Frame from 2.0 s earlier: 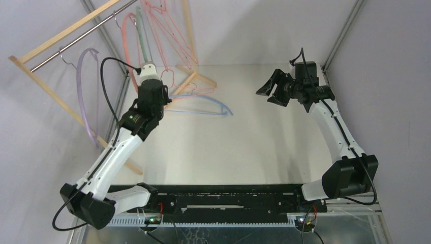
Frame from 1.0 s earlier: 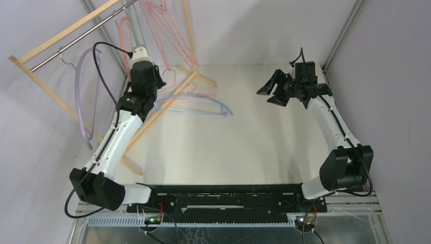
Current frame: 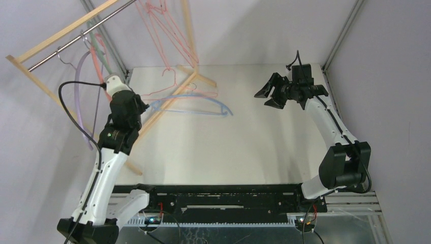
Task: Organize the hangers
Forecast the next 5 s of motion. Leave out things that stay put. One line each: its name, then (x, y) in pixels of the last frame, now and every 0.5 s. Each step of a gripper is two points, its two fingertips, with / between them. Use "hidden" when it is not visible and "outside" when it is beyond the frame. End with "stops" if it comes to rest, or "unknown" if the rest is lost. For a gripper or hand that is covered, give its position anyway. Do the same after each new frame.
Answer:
green plastic hanger: (105, 61) (99, 71) (108, 73) (112, 75) (110, 76) (108, 80) (108, 82) (107, 83) (105, 83) stops
coral plastic hanger: (101, 71) (92, 83) (99, 85) (98, 85) (103, 86) (104, 86) (101, 87) (99, 87) (97, 87) stops
purple plastic hanger: (86, 95) (87, 93) (93, 90) (92, 89) (95, 92) (92, 95) stops
robot's left gripper: (136, 97)/(137, 97) (126, 107)/(135, 102) (136, 97)/(159, 91) (150, 114)/(172, 110) (161, 129)/(182, 128) (167, 131)/(188, 131) (167, 129)/(188, 129) (177, 128)/(197, 131) (196, 125)/(214, 129) (195, 118)/(213, 114) (187, 120)/(200, 108)
robot's right gripper: (255, 96)/(264, 103) (252, 97)/(262, 105) (246, 99)/(258, 104) (227, 103)/(238, 104) (223, 96)/(235, 94) (221, 108)/(232, 106) (224, 107)/(228, 106) (234, 118)/(234, 118) (241, 121)/(242, 120) (252, 109)/(255, 109) (253, 111)/(255, 111)

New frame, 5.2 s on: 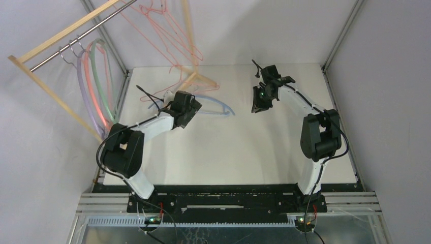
blue plastic hanger: (192, 104) (192, 104) (192, 103) (193, 102) (194, 104) (197, 116) (199, 122) (199, 125) (200, 126) (202, 125) (219, 119)
robot's left gripper: (188, 119)/(199, 106) (188, 123)/(196, 108) (187, 115)/(192, 106) (187, 111)/(188, 110) (187, 105)/(187, 105) (189, 121)/(189, 121) (191, 127)/(191, 127) (191, 126)/(191, 126) (193, 121)/(193, 121) (192, 124)/(192, 124) (188, 135)/(192, 132)
robot's right gripper: (253, 111)/(255, 111) (254, 112)/(255, 112) (254, 113)/(255, 114) (253, 114)/(253, 114) (251, 115)/(251, 115) (233, 117)/(234, 117) (217, 127)/(221, 127) (211, 136)/(220, 137) (210, 139)/(214, 139) (216, 135)/(216, 135) (249, 118)/(249, 118)

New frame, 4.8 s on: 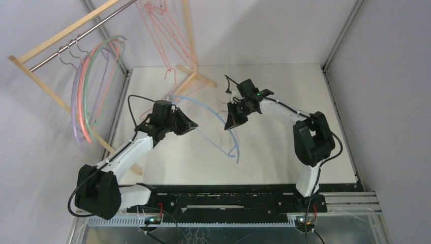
blue plastic hanger: (209, 125) (230, 113) (232, 106) (227, 98) (228, 90) (224, 85) (227, 74) (226, 76) (232, 78) (236, 71) (238, 68)
pink wire hanger: (175, 92) (176, 91) (177, 91) (178, 92) (178, 88) (178, 88) (182, 84) (179, 88) (183, 86) stops
robot's left gripper: (195, 127)/(196, 126) (184, 142)/(193, 137) (206, 110)/(224, 110) (218, 118)/(237, 124) (216, 118)/(235, 123) (220, 113)/(238, 115) (228, 114)/(228, 114) (224, 115)/(224, 115) (227, 119)/(227, 119) (232, 114)/(232, 114) (233, 112)/(233, 112)
robot's right gripper: (229, 127)/(229, 127) (252, 117)/(252, 117) (246, 112)/(246, 112) (241, 106)/(241, 106) (241, 102)/(241, 102) (234, 100)/(234, 100) (231, 98)/(231, 98) (234, 115)/(244, 119) (245, 104)/(250, 111) (239, 83)/(237, 89) (241, 86)/(241, 92)

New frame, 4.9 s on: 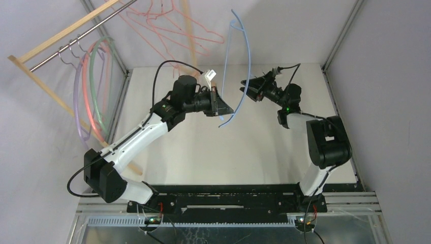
blue plastic hanger: (238, 69) (238, 62) (238, 62) (234, 60) (232, 65) (234, 76) (236, 79) (238, 79) (239, 79) (240, 82) (241, 86)
robot's left gripper: (233, 111)/(233, 111) (233, 106)/(233, 106) (233, 106)/(233, 106) (233, 106)/(233, 106) (229, 108)/(229, 108) (205, 109)/(221, 111) (211, 108)/(230, 115) (221, 112)/(240, 123) (223, 112)/(241, 124) (221, 110)/(238, 122) (227, 115)/(231, 119)
robot's right gripper: (241, 81)/(240, 88) (247, 94)/(251, 101) (249, 85)/(252, 91) (242, 76)/(243, 81) (237, 73)/(237, 73) (243, 83)/(243, 83) (247, 97)/(247, 97) (252, 89)/(252, 89) (249, 84)/(249, 84) (246, 85)/(246, 85) (249, 89)/(249, 89)

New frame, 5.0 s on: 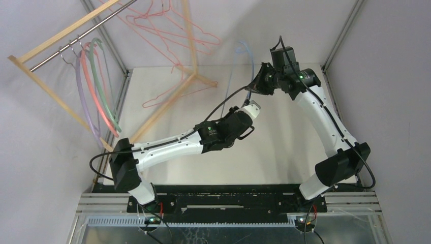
blue plastic hanger: (241, 86) (232, 95) (222, 104) (201, 102) (185, 114) (164, 116) (156, 95) (146, 67) (133, 44) (126, 48) (123, 55)
robot's left gripper: (228, 117)/(230, 119) (228, 120)/(229, 121) (212, 118)/(213, 119) (194, 119)/(196, 120) (178, 134)/(180, 134) (161, 139)/(162, 139) (144, 128)/(146, 128) (149, 94)/(151, 94) (129, 74)/(131, 73) (134, 80)/(136, 80) (128, 84)/(130, 84)
robot's right gripper: (249, 89)/(249, 89) (249, 97)/(256, 100) (266, 105)/(282, 114) (261, 94)/(276, 103) (254, 91)/(268, 99) (252, 91)/(265, 99) (251, 91)/(264, 99) (250, 91)/(262, 100) stops

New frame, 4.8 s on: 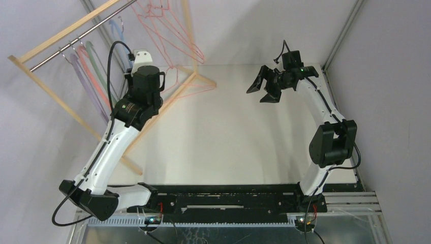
blue plastic hanger: (125, 53) (120, 57) (119, 58) (118, 58) (121, 56) (117, 57) (109, 62) (109, 63) (115, 61) (123, 60) (126, 56)
robot's left gripper: (131, 83)/(133, 83) (126, 88)/(128, 88) (125, 88)/(127, 88) (125, 89)/(127, 89) (131, 87)/(133, 86) (125, 86)/(127, 86) (122, 93)/(124, 92) (120, 97)/(134, 91) (128, 89)/(149, 84) (164, 87)/(183, 91) (191, 95)/(208, 102)

